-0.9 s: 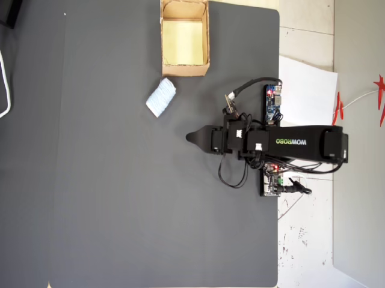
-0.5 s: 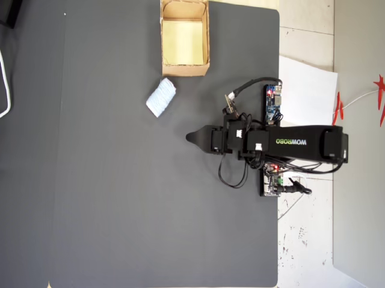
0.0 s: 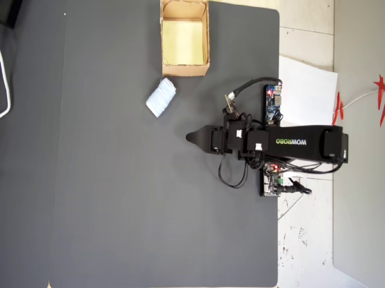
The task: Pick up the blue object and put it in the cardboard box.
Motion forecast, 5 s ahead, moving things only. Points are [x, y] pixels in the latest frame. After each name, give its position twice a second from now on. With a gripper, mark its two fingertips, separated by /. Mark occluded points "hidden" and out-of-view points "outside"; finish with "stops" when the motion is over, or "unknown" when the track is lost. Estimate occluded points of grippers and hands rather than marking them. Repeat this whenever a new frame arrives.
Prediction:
light blue thread spool: [161, 97] [161, 97] [161, 97] [161, 97] [161, 97] [161, 97] [161, 97] [161, 97] [160, 96] [158, 94] [160, 86]
gripper: [189, 141]/[183, 136] [189, 141]/[183, 136] [189, 141]/[183, 136] [189, 141]/[183, 136] [188, 142]/[182, 138] [182, 137]/[179, 136] [174, 132]/[171, 132] [155, 105]/[145, 99] [150, 99]/[139, 93] [141, 93]/[135, 90] [138, 86]/[134, 83]

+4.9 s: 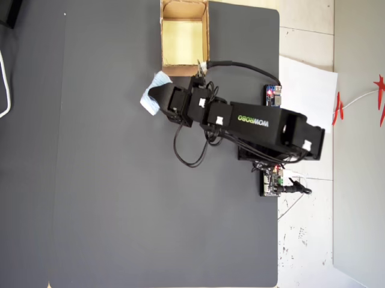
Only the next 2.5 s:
light blue thread spool: [156, 93] [175, 58] [184, 46] stops
gripper: [137, 93]/[132, 90] [163, 35]/[161, 28] [175, 39]/[171, 26] [167, 98]/[165, 91] [182, 133]/[178, 130] [189, 138]/[183, 135]

